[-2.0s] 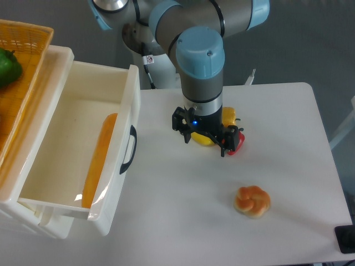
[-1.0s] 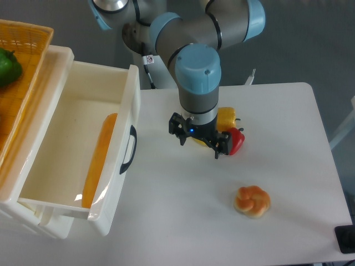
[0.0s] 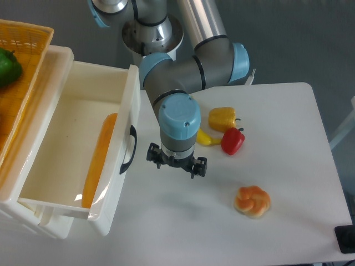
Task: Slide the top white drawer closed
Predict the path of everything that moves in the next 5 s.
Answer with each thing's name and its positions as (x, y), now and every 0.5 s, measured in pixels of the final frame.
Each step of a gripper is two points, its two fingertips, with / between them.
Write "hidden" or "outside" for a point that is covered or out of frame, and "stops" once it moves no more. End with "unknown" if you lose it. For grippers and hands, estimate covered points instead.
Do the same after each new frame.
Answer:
white drawer with black handle: (81, 145) (81, 145) (81, 145) (80, 145) (78, 145) (76, 146) (72, 145) (64, 145) (57, 143) (51, 142) (47, 141)
long orange baguette: (100, 160) (100, 160) (100, 160) (99, 160) (97, 160) (94, 161) (90, 160) (82, 159) (74, 157) (68, 156) (65, 155)
gripper: (193, 175)/(162, 166) (186, 177)/(155, 169) (182, 176)/(151, 167) (180, 175)/(149, 167) (176, 174)/(145, 165) (174, 172)/(143, 163) (167, 172)/(136, 162) (159, 172)/(128, 161) (150, 170)/(119, 159) (143, 169)/(112, 158) (137, 168)/(105, 155)

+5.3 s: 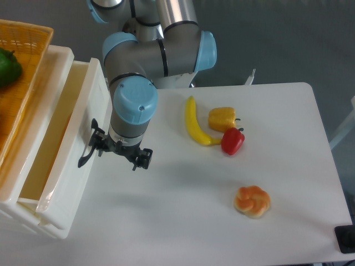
white drawer with black handle: (45, 141) (45, 141) (45, 141) (45, 141) (43, 140) (39, 139) (36, 139) (34, 139) (33, 139) stops
gripper: (133, 167)/(101, 154) (140, 166)/(108, 153) (137, 165)/(105, 152) (132, 162)/(100, 149) (126, 161)/(95, 147) (124, 160)/(92, 146) (120, 159)/(88, 145) (120, 158)/(88, 144) (117, 157)/(85, 143) stops

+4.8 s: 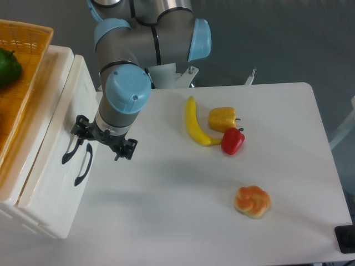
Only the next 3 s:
gripper: (115, 157)/(83, 143) (114, 157)/(82, 142) (112, 156)/(80, 142) (119, 158)/(87, 143) (162, 158)/(129, 146) (208, 150)/(177, 135) (252, 124)/(224, 104)

